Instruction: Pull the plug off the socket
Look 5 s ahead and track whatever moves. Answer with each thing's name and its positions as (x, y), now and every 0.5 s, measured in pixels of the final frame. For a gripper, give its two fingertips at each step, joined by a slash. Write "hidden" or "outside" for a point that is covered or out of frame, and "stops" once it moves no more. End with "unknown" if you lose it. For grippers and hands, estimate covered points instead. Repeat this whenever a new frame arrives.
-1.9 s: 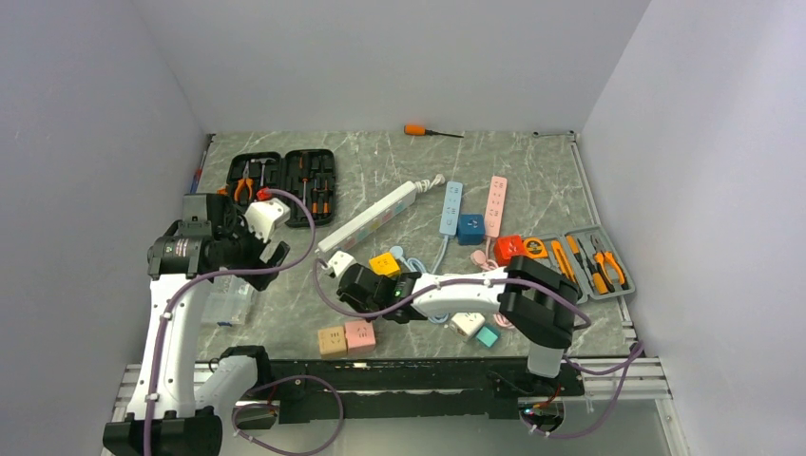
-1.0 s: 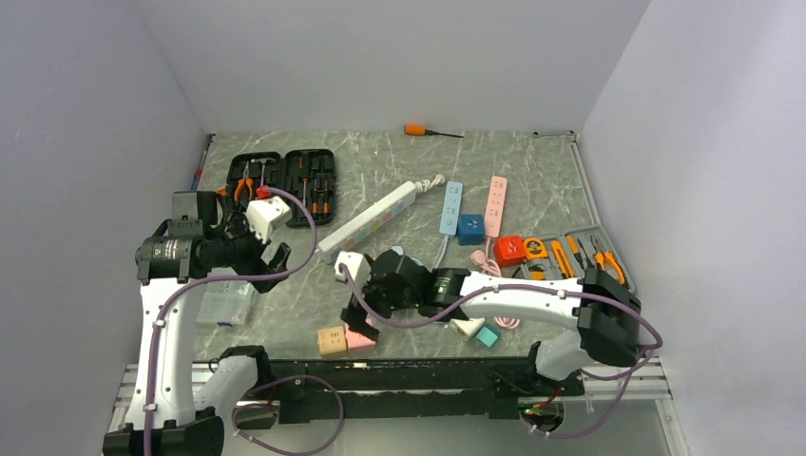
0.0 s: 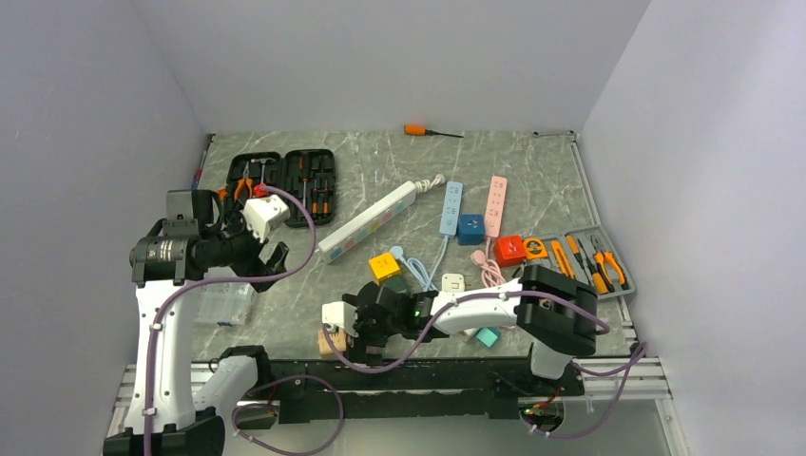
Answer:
pink cube socket: hidden hidden hidden hidden (361, 283) (347, 279) (326, 284) (319, 284) (315, 292) (323, 293) (355, 314)
tan cube plug: (331, 340) (331, 339) (334, 331) (342, 300) (341, 272) (327, 270) (307, 277) (300, 275) (296, 287) (303, 288) (287, 275)
robot's left gripper: (261, 242)/(287, 272) (262, 245)/(287, 275) (269, 247)/(291, 282) (288, 249)/(301, 294) (301, 254)/(307, 295) (308, 257)/(308, 288) (310, 255)/(309, 282) (310, 260)/(308, 282) (311, 266)/(309, 286) (315, 269)/(313, 289) (298, 260)/(293, 280)
robot's right gripper: (355, 358)/(354, 320) (354, 355)/(355, 330) (358, 347)/(364, 324) (363, 313)/(373, 294) (360, 301)/(369, 282) (347, 297)/(356, 278) (327, 304)/(336, 284) (317, 303)/(327, 283) (315, 309)/(324, 289) (325, 311)/(333, 290) (358, 330)/(367, 310)

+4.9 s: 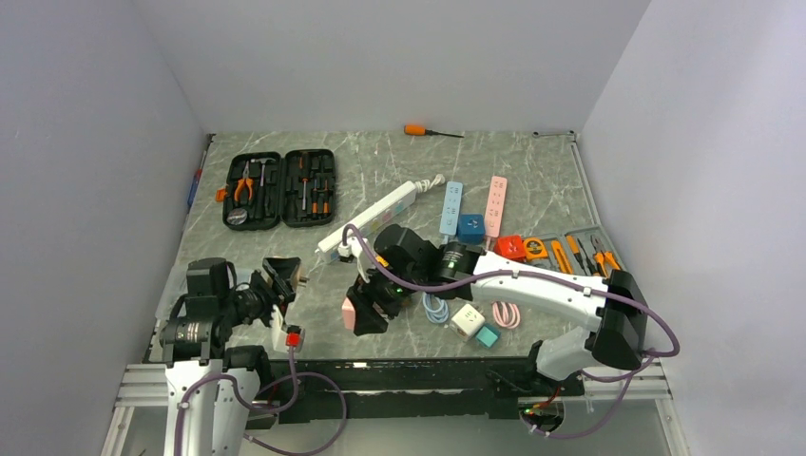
pink cube socket: (355, 314) hidden hidden hidden (463, 257) hidden hidden hidden hidden (458, 253) (458, 253)
tan cube plug: (287, 276) (286, 267) (286, 262) hidden hidden hidden hidden (479, 285) stops
robot's left gripper: (299, 261)/(294, 281) (297, 258)/(292, 278) (302, 242)/(305, 268) (327, 242)/(331, 268) (378, 250)/(377, 276) (457, 251)/(456, 275) (483, 266)/(483, 289) (476, 272)/(477, 305) (434, 223)/(439, 265) (298, 181)/(326, 213) (253, 213)/(286, 236)
robot's right gripper: (356, 330)/(365, 309) (390, 282)/(407, 268) (453, 262)/(475, 260) (448, 263)/(482, 265) (457, 194)/(495, 201) (504, 221)/(544, 234) (530, 241)/(571, 257) (524, 240)/(566, 256) (507, 216)/(549, 230) (457, 234)/(484, 235) (424, 261)/(428, 260)

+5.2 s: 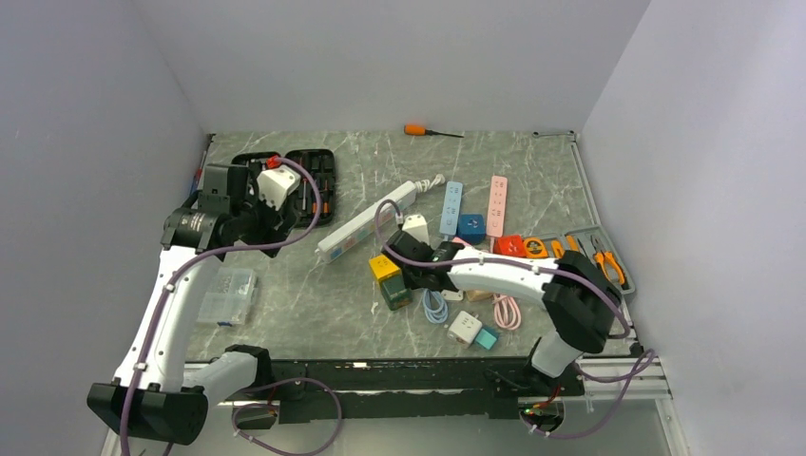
yellow cube socket: (384, 266) (379, 271) (373, 275) (371, 276) (371, 276) (371, 294) (370, 319) (370, 324) (369, 324) hidden hidden
dark green cube plug: (395, 291) (378, 292) (354, 289) (349, 288) (349, 288) (347, 297) (345, 309) stops
robot's left gripper: (247, 216)/(281, 239) (245, 218)/(280, 242) (245, 220)/(279, 244) (250, 225)/(283, 249) (249, 226)/(283, 251) (250, 232)/(282, 258) (251, 238)/(282, 265) (249, 238)/(280, 267) (256, 233)/(285, 264) stops
robot's right gripper: (415, 275)/(415, 275) (392, 298)/(392, 298) (355, 273)/(360, 269) (356, 258)/(373, 250) (363, 257)/(380, 251) (369, 270)/(385, 267) (363, 292)/(380, 287) (373, 269)/(408, 258) (359, 318)/(386, 292) (356, 339)/(378, 310) (357, 333)/(372, 313)

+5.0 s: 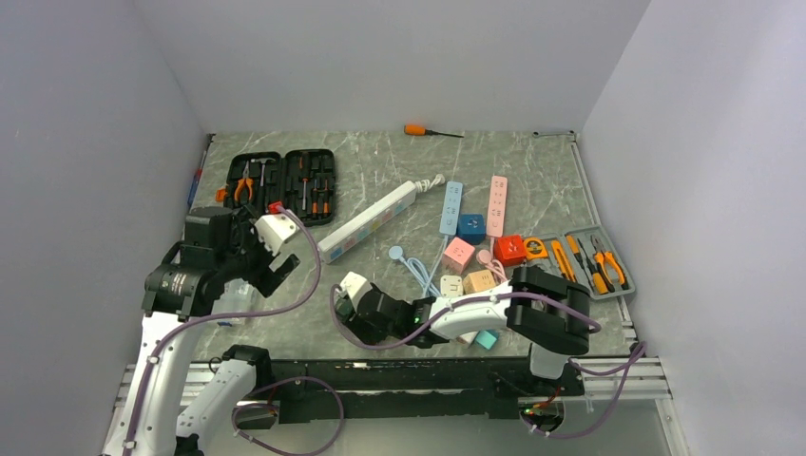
dark green cube plug: (348, 310) (349, 304) (335, 299) (327, 303) (326, 304) (336, 304) (350, 304) (340, 304) (327, 305) (324, 307) (321, 310)
robot's left gripper: (259, 238)/(287, 270) (293, 267)/(307, 308) (317, 282)/(318, 327) (320, 284)/(320, 323) (319, 289)/(320, 317) (308, 283)/(310, 302) (305, 281)/(308, 295) (309, 273)/(314, 320) (327, 274)/(326, 321) (334, 282)/(329, 329) (335, 289)/(330, 328)
robot's right gripper: (358, 332)/(371, 313) (365, 327)/(377, 305) (348, 318)/(358, 292) (341, 323)/(349, 296) (341, 325)/(349, 298) (357, 325)/(367, 299) (365, 326)/(376, 301) (357, 322)/(367, 295) (344, 325)/(351, 297) (336, 328)/(342, 300) (335, 330)/(340, 302)

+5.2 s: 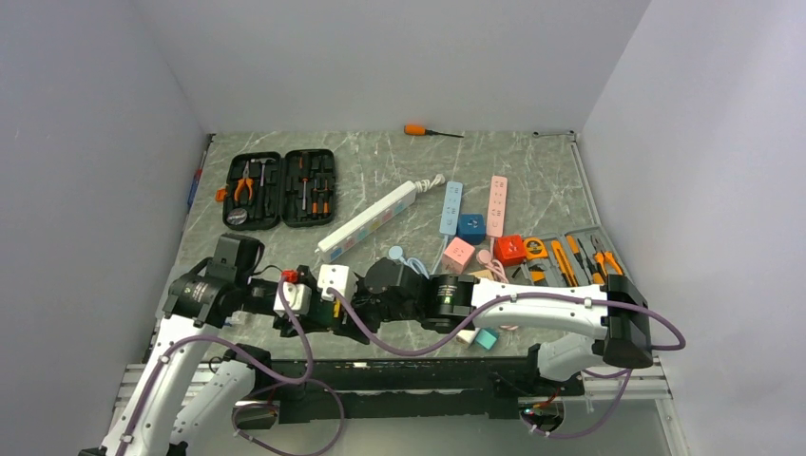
yellow cube socket: (345, 311) (345, 312) (345, 312) (346, 312) (348, 311) (351, 310) (386, 325) (411, 307) hidden (482, 260) (483, 255)
dark green cube plug: (320, 311) (319, 311) (319, 310) (320, 309) (321, 308) (322, 307) (305, 291) hidden hidden hidden hidden
robot's left gripper: (334, 298)/(330, 327) (332, 296)/(328, 326) (332, 294)/(328, 324) (332, 294)/(328, 324) (331, 294)/(328, 323) (332, 294)/(328, 324) (313, 279)/(314, 308) (307, 270)/(310, 298) (308, 268)/(312, 294) (307, 272)/(311, 298) (306, 275)/(311, 301)
robot's right gripper: (335, 330)/(340, 301) (334, 330)/(339, 301) (335, 329)/(340, 300) (337, 329)/(342, 300) (339, 328)/(345, 299) (343, 329)/(349, 300) (384, 345)/(391, 319) (405, 325)/(419, 303) (440, 268)/(463, 259) (465, 252)/(497, 253) (462, 239)/(500, 241)

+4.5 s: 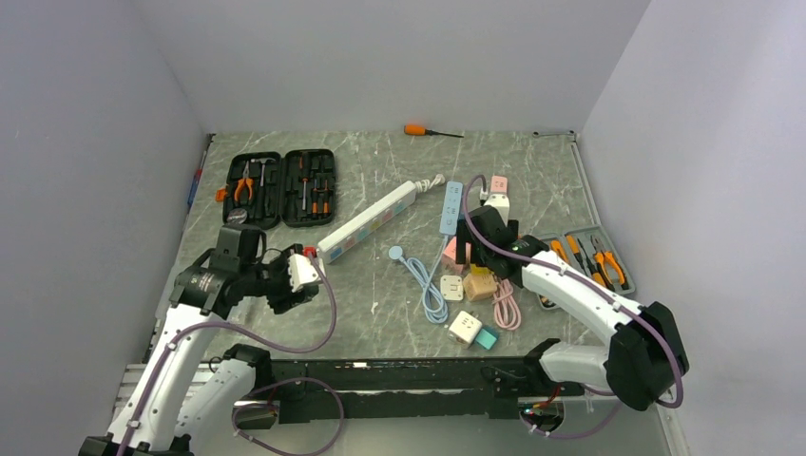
robot's left gripper: (307, 272)/(311, 298) (306, 275)/(312, 301) (344, 277)/(347, 302) (387, 272)/(389, 296) (404, 284)/(408, 306) (411, 296)/(416, 317) (414, 295)/(421, 327) (396, 249)/(407, 280) (287, 187)/(317, 206) (236, 205)/(272, 207) (249, 230)/(284, 232)
robot's right gripper: (464, 252)/(497, 253) (462, 237)/(500, 239) (459, 220)/(498, 223) (468, 236)/(506, 241) (469, 239)/(508, 244) (473, 239)/(512, 244) (476, 239)/(515, 245) (474, 242)/(513, 247) (469, 224)/(508, 229) (529, 184)/(564, 202) (538, 222)/(570, 240)

